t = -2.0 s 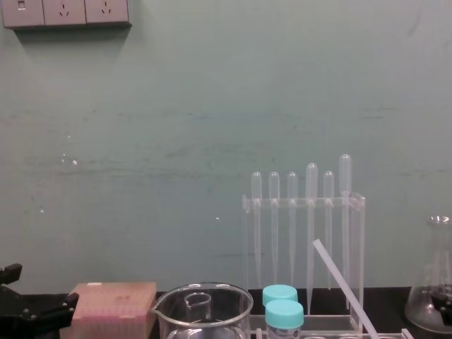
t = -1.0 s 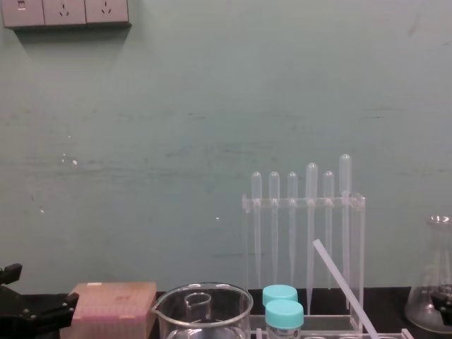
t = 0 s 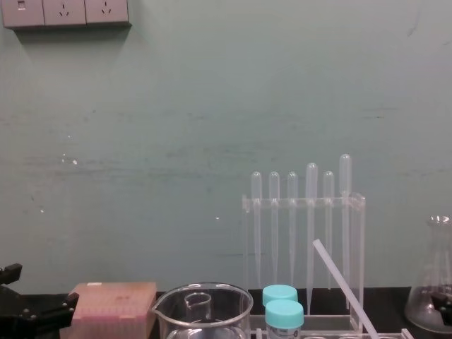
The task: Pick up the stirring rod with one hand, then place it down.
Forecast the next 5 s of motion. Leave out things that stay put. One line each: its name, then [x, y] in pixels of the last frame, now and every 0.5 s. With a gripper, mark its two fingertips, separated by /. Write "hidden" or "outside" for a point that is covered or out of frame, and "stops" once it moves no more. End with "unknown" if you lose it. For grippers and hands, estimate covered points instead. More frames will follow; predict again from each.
white plastic stirring rod: [366, 321] [366, 321] [366, 321] [366, 321] [366, 321] [366, 321] [366, 321] [367, 319] [372, 238] [383, 198] [398, 215]
right black gripper: [433, 299]/[451, 266] [394, 244]/[433, 199] [347, 229]/[393, 185] [313, 271]/[348, 240] [313, 291]/[344, 267] [314, 291]/[343, 268] [321, 285]/[336, 273] [331, 281]/[335, 278] [344, 194]/[350, 190] [361, 149]/[367, 144] [378, 163]/[385, 158]

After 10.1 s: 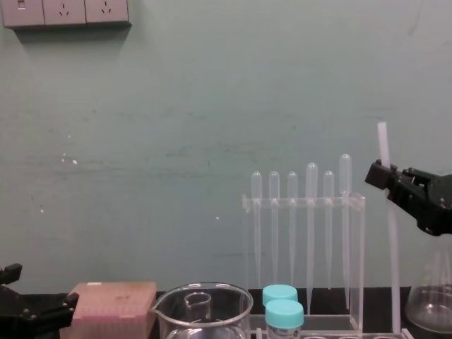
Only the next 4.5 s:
white plastic stirring rod: [392, 227] [383, 262] [373, 296] [370, 308] [369, 314] [367, 320] stops
right black gripper: [369, 174]/[376, 169] [357, 213]/[363, 208] [344, 252]/[349, 247] [338, 267]/[346, 258] [334, 275]/[346, 262] [331, 283]/[345, 266] [331, 275]/[357, 247] [390, 273]/[416, 243] [426, 269]/[451, 237] [426, 261]/[451, 229]

